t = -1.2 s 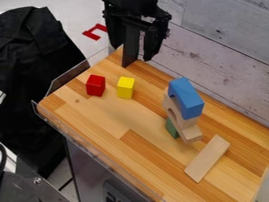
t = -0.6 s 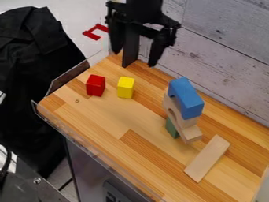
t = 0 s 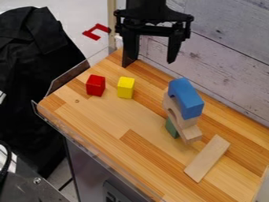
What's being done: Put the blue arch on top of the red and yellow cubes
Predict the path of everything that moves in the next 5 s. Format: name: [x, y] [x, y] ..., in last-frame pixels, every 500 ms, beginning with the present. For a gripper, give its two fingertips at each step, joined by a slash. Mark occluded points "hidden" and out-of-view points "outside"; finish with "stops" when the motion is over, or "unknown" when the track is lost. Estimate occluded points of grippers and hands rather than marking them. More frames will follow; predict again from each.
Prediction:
blue arch block: [186, 98] [186, 98] [186, 98] [186, 98] [186, 98] [186, 98] [185, 99] [172, 82] [149, 68] [126, 59] [106, 53]
black robot gripper: [133, 60]/[170, 63] [148, 69]/[186, 67] [155, 75]/[192, 73] [162, 80]/[197, 78] [169, 89]/[203, 87] [169, 100]/[202, 98] [170, 104]/[198, 102] [158, 88]/[184, 83] [137, 74]/[160, 68] [116, 65]/[135, 57] [101, 61]/[113, 51]

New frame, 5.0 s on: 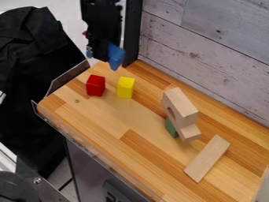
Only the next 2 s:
blue arch block: [106, 53] [106, 60] [110, 65] [114, 69] [112, 71]
black robot gripper: [101, 61]/[113, 51] [104, 67]/[109, 57] [109, 72]/[112, 61] [112, 76]/[115, 65] [111, 78]/[114, 67]

